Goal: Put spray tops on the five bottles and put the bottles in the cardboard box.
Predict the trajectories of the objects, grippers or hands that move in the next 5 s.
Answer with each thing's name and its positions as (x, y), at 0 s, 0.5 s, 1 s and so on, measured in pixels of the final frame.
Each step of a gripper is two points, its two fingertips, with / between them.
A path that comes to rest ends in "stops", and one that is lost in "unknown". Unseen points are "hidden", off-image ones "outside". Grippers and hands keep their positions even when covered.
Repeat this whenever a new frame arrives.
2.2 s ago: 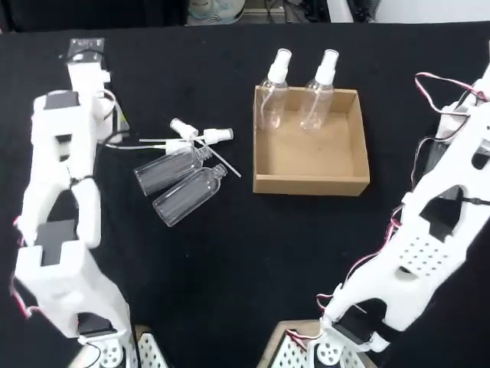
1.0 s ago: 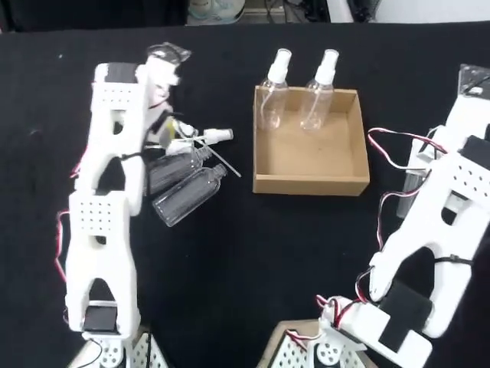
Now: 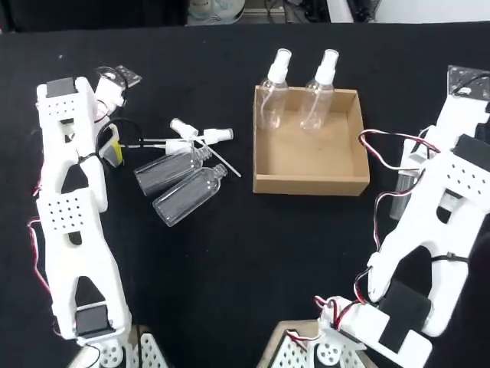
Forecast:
white spray top with tube: (161, 146) (161, 146) (159, 144) (161, 147) (161, 147) (155, 143) (145, 138) (144, 140) (144, 140) (144, 136) (145, 131)
left gripper: (119, 164)/(103, 153) (112, 143)/(96, 132) (122, 141)/(109, 130) (122, 149)/(110, 138) (126, 156)/(114, 144) (119, 155)/(109, 144) (92, 157)/(82, 147) (89, 164)/(77, 151) (133, 151)/(116, 136) (138, 148)/(124, 135) (134, 147)/(123, 138)

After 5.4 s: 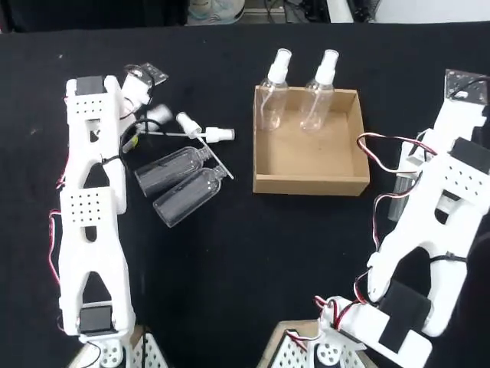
clear plastic bottle: (408, 182) (408, 182) (408, 182) (408, 182) (408, 182) (408, 182) (408, 182) (408, 182) (397, 179) (385, 177) (366, 176)
white spray top with tube: (145, 127) (128, 123) (121, 121) hidden hidden hidden hidden (98, 149) (82, 181) (65, 212) (52, 238)
left gripper: (131, 147)/(122, 140) (96, 168)/(86, 159) (100, 151)/(82, 140) (118, 129)/(95, 119) (127, 121)/(107, 114) (137, 113)/(119, 108) (130, 119)/(115, 116) (113, 135)/(100, 132) (96, 170)/(84, 167) (80, 206)/(69, 201) (67, 235)/(56, 230)
right gripper: (397, 172)/(425, 182) (397, 172)/(425, 182) (397, 172)/(425, 182) (397, 172)/(425, 182) (397, 172)/(425, 182) (397, 172)/(425, 182) (397, 172)/(425, 182) (397, 172)/(425, 182) (383, 171)/(414, 179) (370, 170)/(402, 176) (350, 171)/(384, 174)

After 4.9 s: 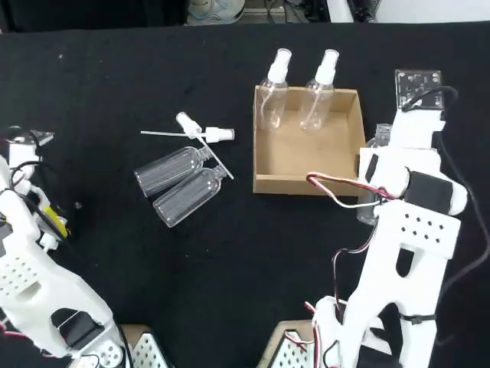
clear plastic bottle: (376, 175) (327, 182) (278, 189) (210, 214) (178, 229) (178, 229) (174, 227) (177, 224) (179, 222) stops
white spray top with tube: (52, 238) (53, 237) (55, 236) (56, 236) (60, 234) (64, 232) (38, 215) (60, 165) (98, 123) (125, 121) (138, 136)
left gripper: (67, 234)/(57, 229) (66, 239)/(55, 233) (64, 243)/(54, 236) (64, 245)/(54, 237) (71, 241)/(61, 234) (78, 239)/(67, 232) (59, 199)/(44, 194) (71, 132)/(53, 130) (105, 86)/(80, 90) (131, 84)/(103, 93) (143, 101)/(115, 110)
right gripper: (360, 169)/(394, 173) (311, 181)/(344, 177) (262, 193)/(294, 181) (196, 224)/(225, 202) (166, 242)/(192, 215) (165, 242)/(191, 215) (158, 237)/(187, 212) (157, 234)/(188, 207) (156, 230)/(186, 201) stops

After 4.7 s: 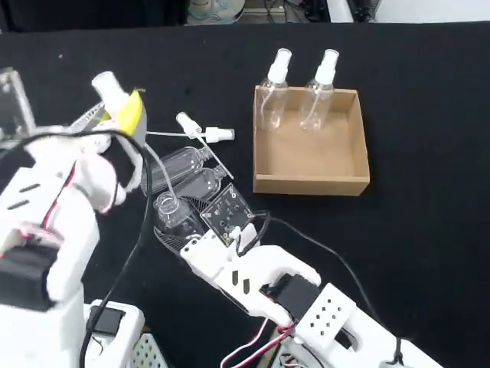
clear plastic bottle: (179, 220) (179, 220) (180, 220) (180, 220) (182, 218) (182, 218) (232, 191) (295, 159) (358, 126) (393, 122) (375, 107)
white spray top with tube: (133, 129) (140, 141) (148, 153) (155, 165) (167, 188) (170, 194) (227, 168) (298, 135) (370, 101) (406, 95) (387, 79)
left gripper: (137, 91)/(109, 101) (147, 108)/(119, 116) (156, 124)/(129, 130) (166, 140)/(139, 144) (178, 156)/(138, 154) (145, 132)/(103, 138) (137, 135)/(104, 142) (139, 146)/(116, 153) (140, 158)/(129, 164) (143, 167)/(133, 171) (143, 168)/(133, 173)
right gripper: (155, 227)/(185, 198) (155, 227)/(185, 198) (155, 228)/(185, 198) (155, 228)/(185, 198) (158, 227)/(187, 195) (158, 225)/(187, 195) (208, 192)/(243, 172) (272, 152)/(312, 143) (335, 111)/(382, 114) (373, 104)/(419, 111) (359, 97)/(395, 101)

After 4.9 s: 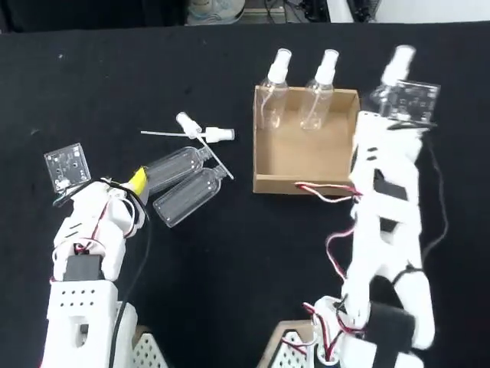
clear plastic bottle: (381, 107) (354, 107) (348, 117) (345, 122) (345, 122) (341, 130) (341, 131) (339, 141) (341, 139) (362, 125) (428, 109)
white spray top with tube: (393, 78) (362, 80) (354, 92) (351, 99) (352, 99) (349, 108) (348, 110) (348, 120) (353, 118) (376, 103) (443, 86)
cardboard box: (311, 141) (311, 141) (311, 141) (311, 141) (311, 141) (311, 141) (311, 141) (311, 141) (306, 140) (301, 138) (301, 138)
clear bottle with spray top: (274, 91) (274, 91) (274, 91) (274, 91) (274, 91) (274, 91) (274, 91) (274, 91) (269, 90) (263, 89) (263, 89)
clear bottle with spray top: (319, 92) (319, 92) (319, 92) (319, 92) (319, 92) (319, 92) (319, 92) (319, 92) (314, 90) (308, 89) (308, 89)
right gripper: (364, 97)/(400, 102) (338, 96)/(373, 99) (331, 103)/(367, 106) (328, 107)/(365, 111) (328, 107)/(366, 111) (325, 113)/(362, 118) (323, 117)/(360, 122) (323, 122)/(357, 130) (326, 122)/(359, 133) (345, 111)/(380, 125) (407, 95)/(445, 112)

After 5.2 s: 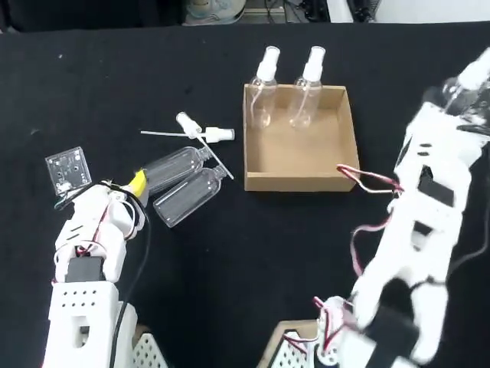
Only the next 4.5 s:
clear plastic bottle: (455, 103) (446, 140) (452, 144) (452, 144) (451, 144) (449, 141) (448, 140) (446, 139) (434, 136) (400, 119)
white spray top with tube: (470, 80) (461, 117) (471, 125) hidden hidden hidden hidden (463, 115) (453, 109) (424, 83)
right gripper: (432, 89)/(471, 107) (430, 129)/(461, 143) (429, 136)/(462, 149) (432, 134)/(466, 149) (434, 132)/(468, 147) (431, 125)/(466, 143) (434, 120)/(464, 140) (435, 119)/(463, 139) (429, 111)/(456, 132) (395, 84)/(427, 107)

